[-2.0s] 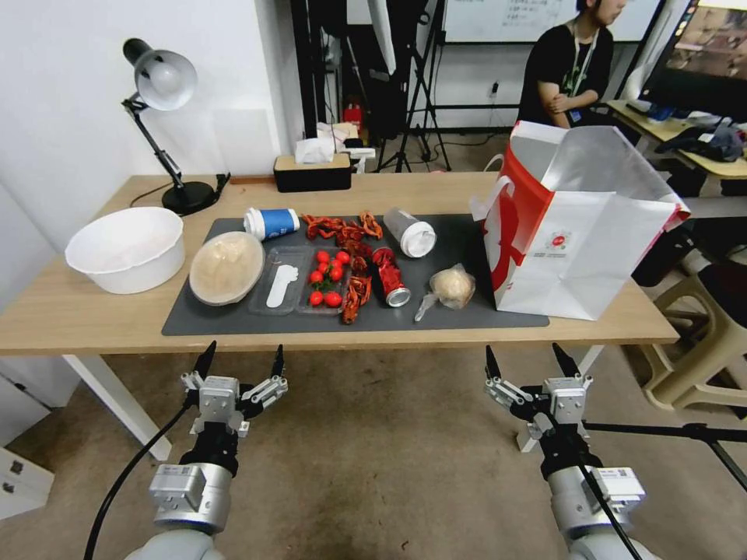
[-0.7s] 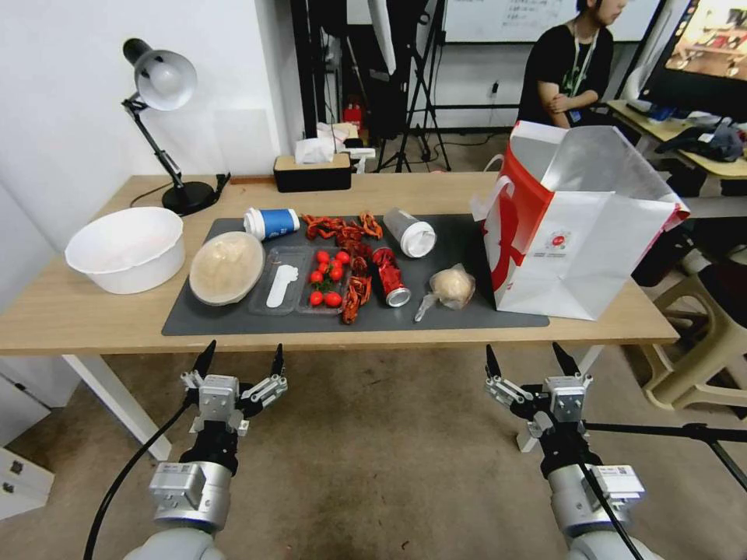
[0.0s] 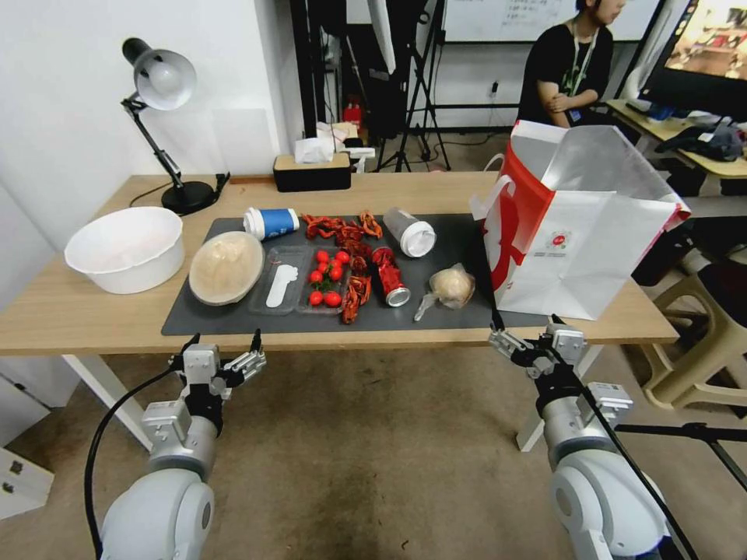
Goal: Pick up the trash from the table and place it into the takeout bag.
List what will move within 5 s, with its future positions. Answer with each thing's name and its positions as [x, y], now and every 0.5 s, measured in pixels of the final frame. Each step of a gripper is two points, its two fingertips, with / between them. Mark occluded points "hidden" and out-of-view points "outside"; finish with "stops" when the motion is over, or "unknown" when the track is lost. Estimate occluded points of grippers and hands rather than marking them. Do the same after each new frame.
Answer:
bun in clear plastic wrap: [451, 288] [451, 288] [451, 288] [451, 288] [449, 285] [449, 282] [447, 198] [576, 118] [591, 155] hidden hidden
robot's left gripper: [201, 335]/[259, 330] [196, 332]/[255, 328] [189, 331]/[250, 326] [186, 330]/[247, 325] [187, 331]/[248, 326] stops
robot's right gripper: [555, 314]/[497, 307] [516, 299]/[463, 294] [488, 291]/[441, 286] [479, 282]/[438, 278] [464, 279]/[447, 278] [452, 274]/[449, 274] [450, 188]/[447, 188] [609, 110]/[606, 109] [606, 154]/[597, 151] [626, 159]/[584, 144] [585, 106]/[532, 93]

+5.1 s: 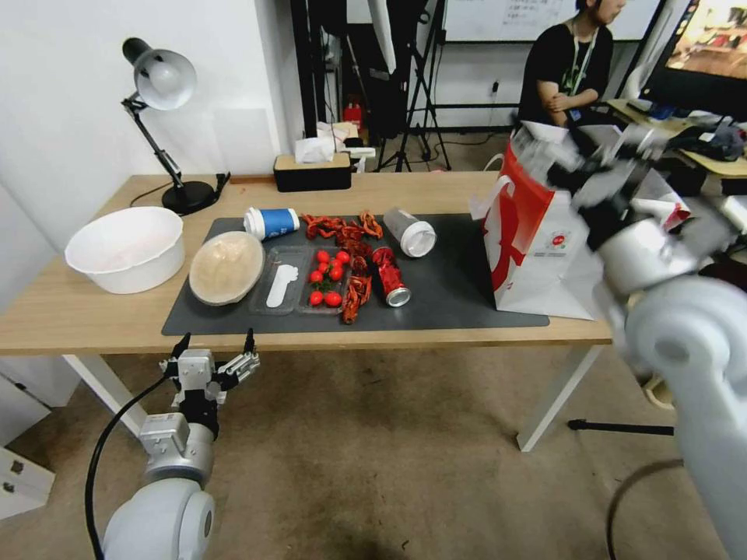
crushed red soda can: [391, 277] [391, 277] [391, 277] [391, 277] [391, 277] [391, 277] [441, 222] [504, 153] [567, 84] [589, 141] hidden
robot's right gripper: [548, 146]/[492, 146] [525, 264]/[463, 277] [524, 342]/[463, 349] [512, 338]/[453, 342] [439, 286]/[391, 293] [418, 283]/[375, 289] [405, 286]/[381, 290] [426, 220]/[399, 222] [597, 107]/[562, 101] [610, 161]/[570, 153] [612, 121]/[554, 102]

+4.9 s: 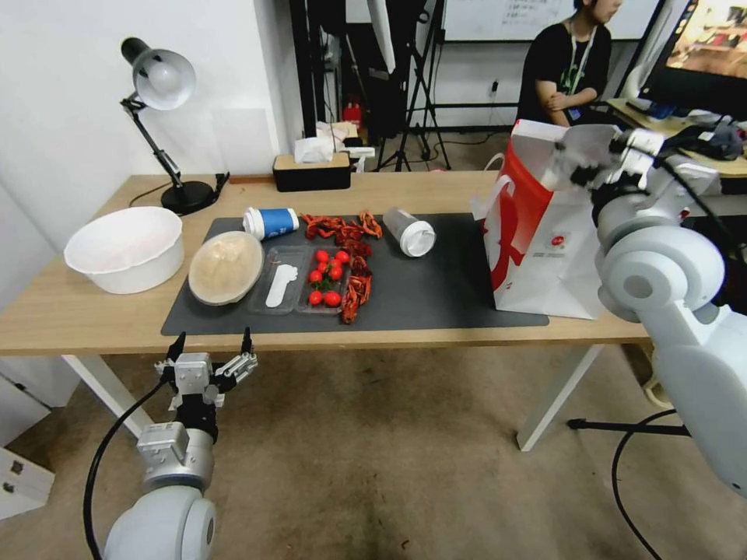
grey cup with white lid: [410, 232] [410, 232] [410, 232] [410, 232] [410, 232] [410, 232] [410, 232] [409, 232] [407, 231] [405, 230] [401, 216]
robot's right gripper: [621, 142]/[561, 125] [514, 147]/[459, 163] [505, 283]/[442, 307] [517, 374]/[460, 382] [512, 360]/[456, 368] [487, 270]/[437, 275] [465, 220]/[422, 220] [450, 226]/[409, 227] [442, 229]/[402, 230] [428, 229]/[399, 231] [423, 219]/[395, 220]

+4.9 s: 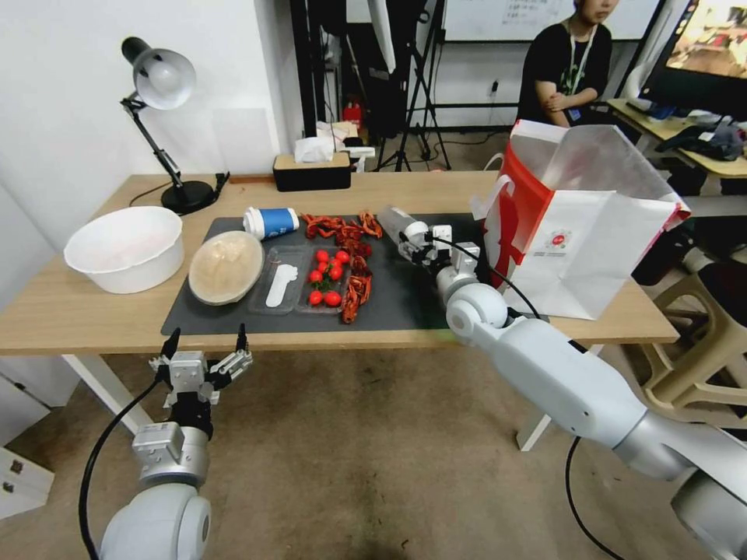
grey cup with white lid: [405, 230] [386, 162] [537, 99] hidden hidden hidden hidden hidden hidden hidden hidden
robot's left gripper: [181, 329]/[243, 325] [185, 332]/[247, 327] [190, 333]/[251, 330] [191, 333]/[253, 330] [191, 333]/[253, 330] [191, 333]/[252, 330] [190, 333]/[251, 331] [192, 336]/[253, 334] [189, 330]/[249, 334] [182, 292]/[237, 312] [185, 278]/[235, 304]
robot's right gripper: [427, 229]/[401, 230] [421, 155]/[389, 156] [594, 115]/[550, 111] [633, 157]/[575, 150] [643, 158]/[574, 149] [565, 66]/[510, 57] [520, 279]/[454, 297] [521, 354]/[461, 361] [521, 353]/[461, 360] [518, 345]/[458, 352] [518, 342]/[458, 349]

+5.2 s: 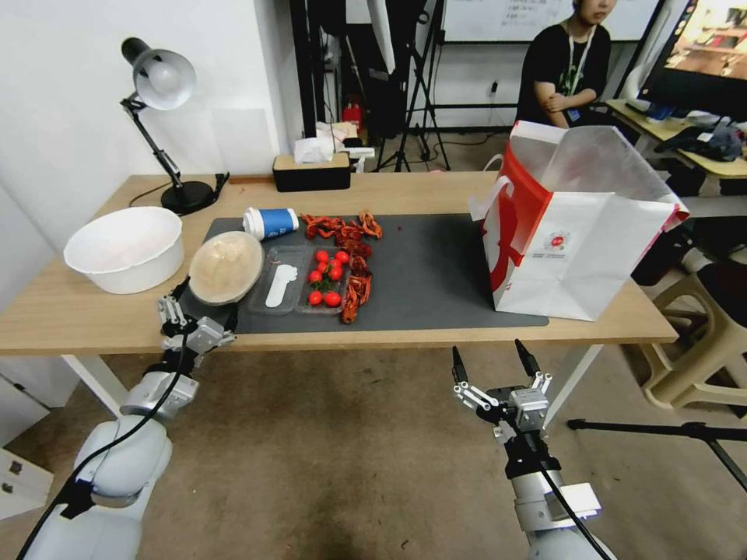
beige takeout bowl with lid: [226, 268] [226, 268] [224, 265] [219, 255] [260, 211] [328, 169] [415, 132] [509, 99] [571, 108] [593, 128] hidden
robot's left gripper: [190, 281]/[237, 309] [197, 276]/[229, 299] [212, 283]/[220, 291] [221, 282]/[221, 282] [261, 232]/[261, 232] [322, 192]/[322, 193] [404, 151]/[404, 151] [500, 116]/[501, 116] [566, 132]/[566, 133] [574, 149]/[575, 152] [548, 100]/[573, 134]
robot's right gripper: [517, 340]/[457, 347] [517, 337]/[457, 344] [512, 335]/[452, 342] [512, 334]/[452, 341] [512, 324]/[452, 332] [514, 316]/[454, 325] [517, 311]/[457, 321] [519, 307]/[460, 317] [523, 307]/[464, 317] stops

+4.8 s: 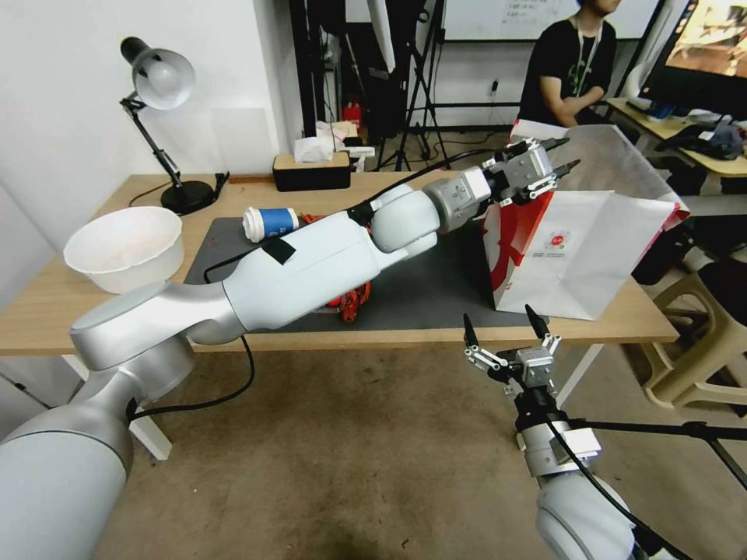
robot's left gripper: [567, 138]/[579, 161] [451, 56]/[498, 93] [310, 114]/[362, 143] [226, 198]/[281, 219] [164, 267]/[226, 274] [153, 313]/[215, 314] [159, 326]/[220, 326] [220, 253]/[268, 273] [224, 217]/[265, 235] [239, 223]/[277, 237] [238, 219]/[274, 230]

